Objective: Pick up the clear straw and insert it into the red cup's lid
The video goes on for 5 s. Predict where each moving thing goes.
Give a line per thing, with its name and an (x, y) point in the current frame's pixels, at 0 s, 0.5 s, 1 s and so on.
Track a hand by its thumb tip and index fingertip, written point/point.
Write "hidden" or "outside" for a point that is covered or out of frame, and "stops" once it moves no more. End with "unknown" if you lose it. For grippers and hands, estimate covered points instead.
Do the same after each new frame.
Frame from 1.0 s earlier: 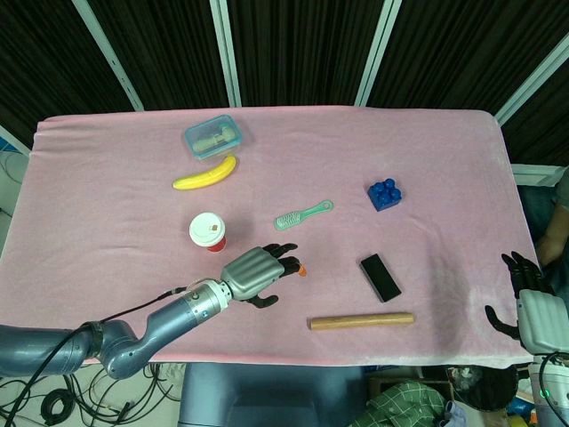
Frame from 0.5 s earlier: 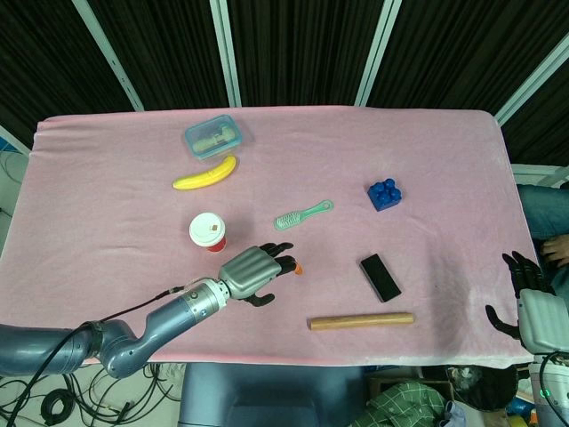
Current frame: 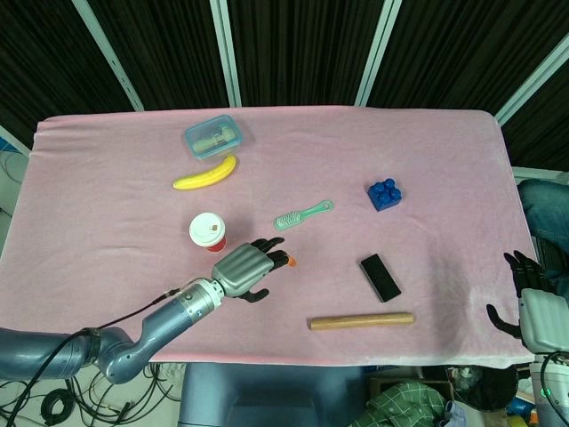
clear straw: (198, 293) (198, 293) (198, 293) (198, 293) (198, 293) (200, 287) (208, 280) (217, 284) hidden hidden (288, 243)
left robot hand: (269, 291)/(288, 261) (236, 306)/(252, 275) (232, 305)/(246, 278) (230, 300)/(242, 277) (229, 297)/(240, 277) (228, 297)/(239, 279) (231, 298)/(242, 281) (240, 304)/(250, 286) (262, 299)/(272, 280) (294, 292)/(304, 267) (293, 254)/(307, 230)

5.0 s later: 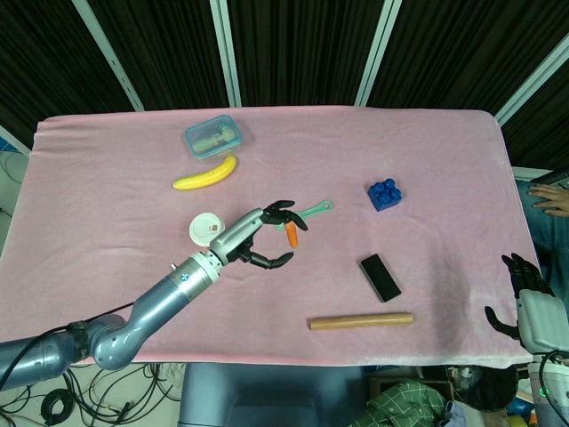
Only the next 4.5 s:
clear straw: (288, 243) (241, 210) (203, 202) (204, 204) (208, 205) (210, 208) (208, 210) (208, 215) (212, 218) (212, 219)
left robot hand: (293, 254)/(307, 230) (242, 212)/(258, 192) (201, 197)/(216, 181) (202, 201)/(217, 185) (208, 203)/(223, 189) (211, 207)/(225, 193) (208, 211)/(222, 197) (206, 216)/(221, 203) (206, 223)/(223, 205) (199, 228)/(216, 201)

